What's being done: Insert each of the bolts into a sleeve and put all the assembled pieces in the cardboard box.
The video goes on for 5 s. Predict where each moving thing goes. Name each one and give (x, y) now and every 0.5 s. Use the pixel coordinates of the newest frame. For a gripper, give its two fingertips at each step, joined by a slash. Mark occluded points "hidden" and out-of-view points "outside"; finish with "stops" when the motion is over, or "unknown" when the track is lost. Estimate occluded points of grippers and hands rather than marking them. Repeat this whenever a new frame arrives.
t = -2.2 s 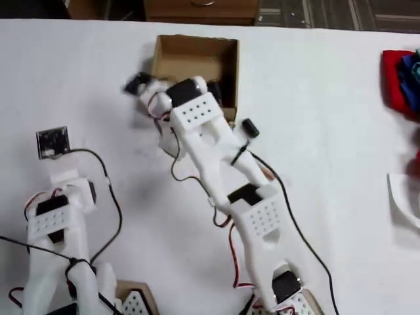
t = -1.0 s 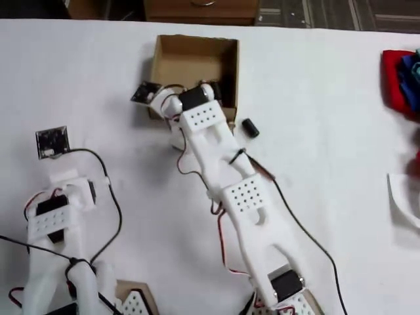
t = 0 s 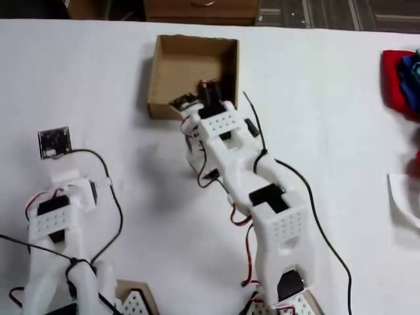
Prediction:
copper bolt: hidden hidden (232, 142) (232, 142) (232, 142) (232, 142) (232, 142) (229, 142) (206, 136) (169, 138) (157, 131)
left gripper: (75, 194)/(90, 190) (91, 177)/(107, 176) (108, 161)/(123, 162) (167, 143)/(181, 145) (210, 136)/(224, 139) (217, 138)/(231, 140) (224, 136)/(238, 137) (225, 136)/(234, 136) (204, 128)/(211, 130) (168, 126)/(175, 127) (153, 117)/(162, 118)
right gripper: (207, 173)/(216, 168) (242, 156)/(251, 152) (277, 138)/(287, 136) (314, 162)/(325, 161) (331, 183)/(341, 183) (331, 183)/(342, 184) (331, 183)/(342, 184) (331, 183)/(342, 184) (332, 182)/(342, 183) (303, 168)/(314, 168) (260, 150)/(272, 149)

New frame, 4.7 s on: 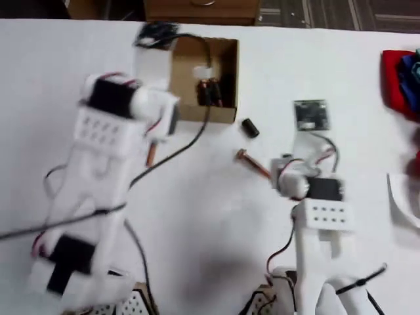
copper bolt: (154, 142) (159, 123) (163, 104) (198, 96) (199, 88) (203, 91) (207, 93) (208, 100) (208, 110) (211, 120) (211, 126)
left gripper: (154, 127)/(161, 129) (153, 111)/(162, 111) (153, 94)/(164, 93) (190, 83)/(201, 82) (192, 73)/(202, 74) (196, 76)/(207, 78) (201, 79)/(212, 81) (200, 87)/(213, 88) (202, 98)/(214, 99) (203, 106)/(217, 108) (177, 106)/(196, 109)
right gripper: (284, 159)/(295, 159) (244, 144)/(257, 142) (203, 129)/(218, 125) (201, 126)/(215, 122) (202, 126)/(216, 122) (201, 128)/(215, 124) (200, 130)/(214, 125) (203, 127)/(217, 123) stops

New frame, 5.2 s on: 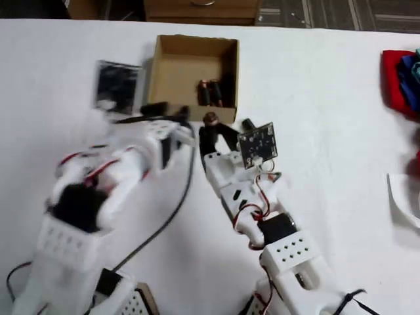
black sleeve: (211, 131) (232, 99) hidden hidden hidden hidden hidden (194, 91) stops
copper bolt: (211, 128) (232, 96) hidden hidden hidden hidden hidden (194, 93) stops
black sleeve: (250, 128) hidden hidden hidden (250, 128) (250, 128) (250, 128) (250, 128) (250, 128) (252, 128) (269, 113)
left gripper: (165, 105)/(186, 108) (98, 169)/(117, 171) (93, 177)/(112, 177) (87, 185)/(106, 183) (82, 193)/(101, 189) (82, 193)/(101, 189) (82, 193)/(101, 189) (82, 193)/(101, 189) (82, 193)/(101, 189) (82, 193)/(101, 189) (100, 173)/(118, 173)
right gripper: (203, 129)/(219, 125) (226, 102)/(238, 98) (213, 99)/(225, 96) (200, 96)/(211, 93) (187, 93)/(198, 91) (187, 91)/(200, 89) (214, 91)/(228, 90) (250, 107)/(265, 106) (246, 128)/(260, 126) (246, 129)/(258, 126) (263, 112)/(274, 110)

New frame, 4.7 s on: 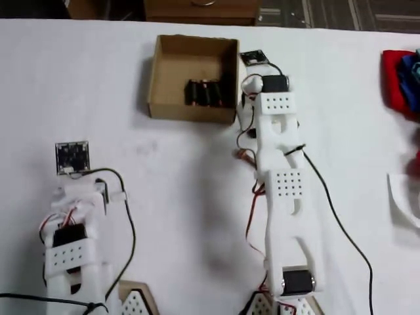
black sleeve: (252, 129) (280, 102) (348, 183) (346, 190) (345, 193) (345, 193) (346, 192) hidden hidden hidden (217, 144)
copper bolt: (255, 165) (255, 165) (255, 165) (255, 165) (255, 165) (252, 168) (203, 151) (197, 142) (198, 132) (205, 121) (211, 110)
left gripper: (82, 193)/(101, 189) (112, 160)/(130, 162) (211, 131)/(226, 133) (231, 152)/(245, 151) (240, 161)/(253, 158) (245, 163)/(252, 161) (201, 144)/(207, 144) (195, 129)/(202, 130) (195, 118)/(204, 119) (199, 108)/(209, 109) (204, 98)/(215, 100)
right gripper: (247, 129)/(257, 127) (274, 100)/(285, 99) (344, 179)/(354, 182) (342, 186)/(352, 189) (341, 188)/(351, 192) (341, 188)/(351, 192) (342, 187)/(352, 191) (309, 172)/(320, 173) (277, 160)/(289, 159) (246, 152)/(259, 149) (215, 144)/(229, 139)

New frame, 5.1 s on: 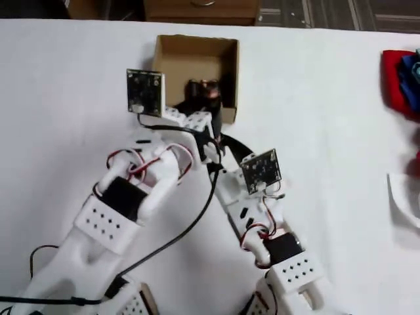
black sleeve: (217, 144) (217, 145) (217, 146) (222, 143) (235, 120) (205, 69) (176, 80) (174, 86) (173, 88) hidden hidden
copper bolt: (213, 108) (215, 111) (215, 127) (222, 141) (235, 118) (205, 67) (175, 79) (174, 85) (173, 87) hidden hidden
left gripper: (205, 96)/(216, 98) (207, 99)/(219, 100) (206, 114)/(219, 117) (184, 132)/(203, 139) (109, 143)/(130, 140) (83, 194)/(103, 193) (77, 202)/(97, 201) (77, 202)/(97, 201) (77, 202)/(97, 201) (77, 202)/(97, 201) (71, 197)/(92, 194)
right gripper: (209, 142)/(223, 137) (209, 143)/(223, 138) (209, 145)/(223, 140) (215, 140)/(230, 136) (228, 118)/(242, 116) (199, 71)/(210, 69) (170, 83)/(181, 80) (169, 88)/(179, 85) (169, 90)/(180, 88) (173, 91)/(186, 89) (191, 80)/(205, 78)

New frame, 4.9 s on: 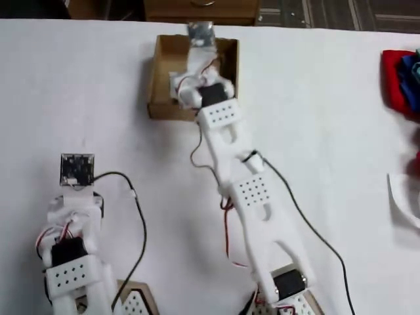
left gripper: (77, 202)/(97, 201) (48, 175)/(70, 168) (66, 202)/(87, 196) (74, 198)/(93, 193) (82, 194)/(100, 190) (101, 200)/(118, 199) (123, 213)/(140, 215) (124, 213)/(141, 216) (126, 214)/(143, 217) stops
right gripper: (178, 85)/(192, 83) (239, 58)/(254, 58) (287, 164)/(303, 167) (282, 187)/(298, 189) (276, 209)/(292, 211) (273, 223)/(289, 224) stops

